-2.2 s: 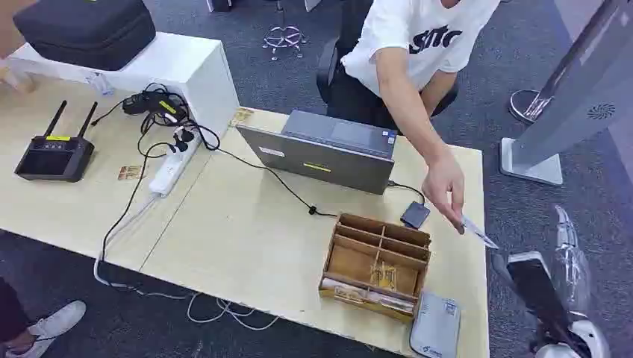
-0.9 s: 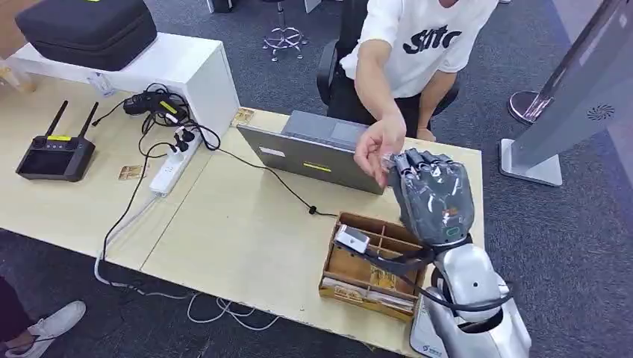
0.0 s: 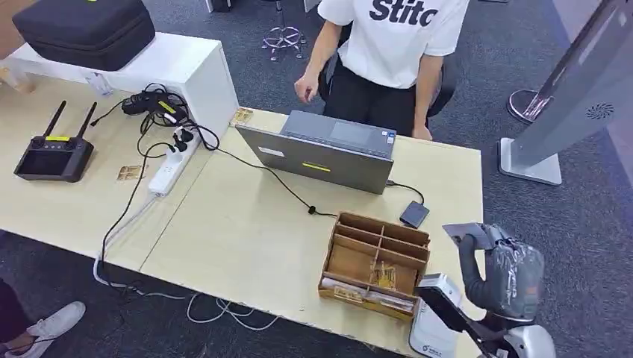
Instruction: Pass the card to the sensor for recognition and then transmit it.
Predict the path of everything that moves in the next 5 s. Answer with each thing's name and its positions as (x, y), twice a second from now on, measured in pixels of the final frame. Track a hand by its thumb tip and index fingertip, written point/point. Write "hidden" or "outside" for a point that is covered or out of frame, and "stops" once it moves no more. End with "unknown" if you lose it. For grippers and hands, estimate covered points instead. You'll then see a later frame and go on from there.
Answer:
white ID card: (465, 235) (487, 281) (475, 287) (461, 291) (453, 293) (460, 278) (426, 212) (384, 139) (349, 119) (273, 119) (236, 120)
hand (human) on the left: (313, 95)/(307, 102) (313, 87)/(308, 94) (312, 92)/(306, 99) (311, 99)/(305, 105) (307, 101)/(301, 107) (295, 91)/(289, 96) (332, 107)/(310, 123) (374, 123)/(342, 148) (340, 111)/(336, 124) (271, 119)/(261, 126) (238, 123)/(228, 131)
right hand (five-fingered robot): (467, 238)/(473, 226) (489, 283)/(508, 272) (480, 291)/(496, 277) (468, 298)/(481, 279) (461, 301)/(471, 280) (463, 281)/(476, 265) (427, 216)/(437, 199) (386, 155)/(391, 129) (385, 184)/(397, 133) (393, 245)/(428, 177) (394, 315)/(432, 235)

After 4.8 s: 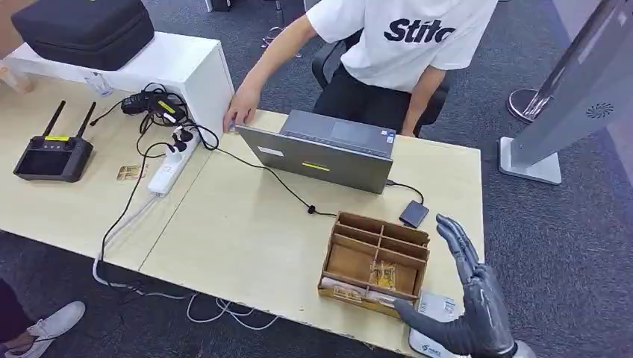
hand (human) on the left: (237, 123)/(226, 131) (240, 124)/(231, 133) (274, 118)/(267, 122) (271, 118)/(264, 123) (272, 121)/(266, 128) (271, 121)/(266, 128) (270, 122)/(265, 129) (271, 122)/(266, 129) (271, 122)/(266, 129) (271, 122)/(266, 129) (296, 137)/(294, 146)
right hand (five-fingered robot): (398, 304)/(439, 225) (387, 336)/(416, 255) (364, 330)/(372, 259) (372, 319)/(374, 254) (382, 318)/(385, 252) (387, 322)/(392, 257) (391, 327)/(398, 260) (392, 329)/(397, 262) (391, 331)/(393, 265) (391, 327)/(391, 271) (396, 310)/(399, 289)

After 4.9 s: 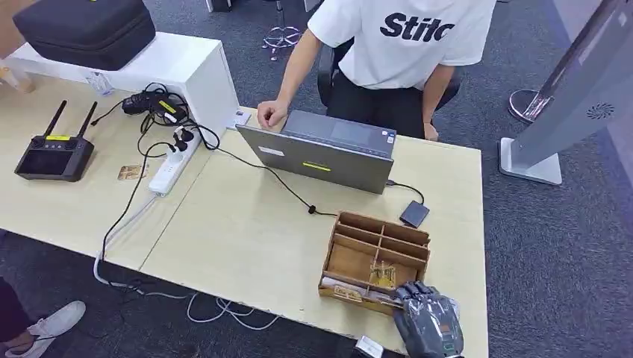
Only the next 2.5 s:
gold patterned card: (384, 277) (395, 297) (409, 227) (380, 182) (323, 153) (267, 124)
hand (human) on the left: (271, 122)/(266, 129) (396, 201)/(404, 218) (418, 180)/(396, 195) (393, 160)/(363, 173) (338, 140)/(312, 151) (282, 121)/(262, 130)
right hand (five-fingered robot): (397, 312)/(399, 290) (395, 304)/(399, 287) (410, 232)/(417, 215) (442, 199)/(464, 180) (484, 193)/(529, 170) (527, 186)/(595, 160)

